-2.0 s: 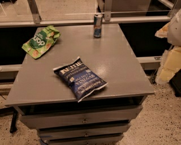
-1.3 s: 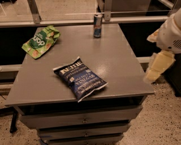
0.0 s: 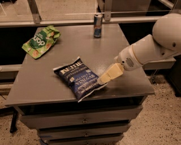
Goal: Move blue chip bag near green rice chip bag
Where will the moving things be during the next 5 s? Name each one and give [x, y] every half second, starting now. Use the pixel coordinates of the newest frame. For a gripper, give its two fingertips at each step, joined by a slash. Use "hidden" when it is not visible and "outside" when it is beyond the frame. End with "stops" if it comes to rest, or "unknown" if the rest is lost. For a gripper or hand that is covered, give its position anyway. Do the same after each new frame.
blue chip bag: [80, 79] [80, 79] [80, 79] [80, 79] [79, 79] [79, 80] [80, 79] [81, 71] [83, 64] [83, 59] [78, 55]
robot gripper with yellow fingers: [99, 82]/[115, 59] [92, 86]/[108, 63] [86, 91]/[102, 69] [84, 85]/[93, 71] [87, 80]/[90, 74] [89, 78]/[90, 75] [91, 78]/[92, 75] [91, 69]/[92, 66] [89, 61]/[90, 58] [88, 56]/[89, 53] [82, 52]/[84, 50]

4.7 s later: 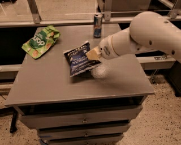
blue chip bag: [82, 59] [76, 53] [72, 50] [69, 47] [66, 44] [64, 44] [63, 45] stops
robot gripper with yellow fingers: [87, 56]/[88, 53] [80, 51]/[81, 48] [76, 47]/[77, 45] [73, 45]/[74, 42] [70, 42]/[71, 40] [66, 43]/[68, 41] [61, 45]/[67, 41] [52, 47]/[68, 40] [48, 49]/[72, 39] [50, 52]/[76, 40] [55, 60]/[82, 45]

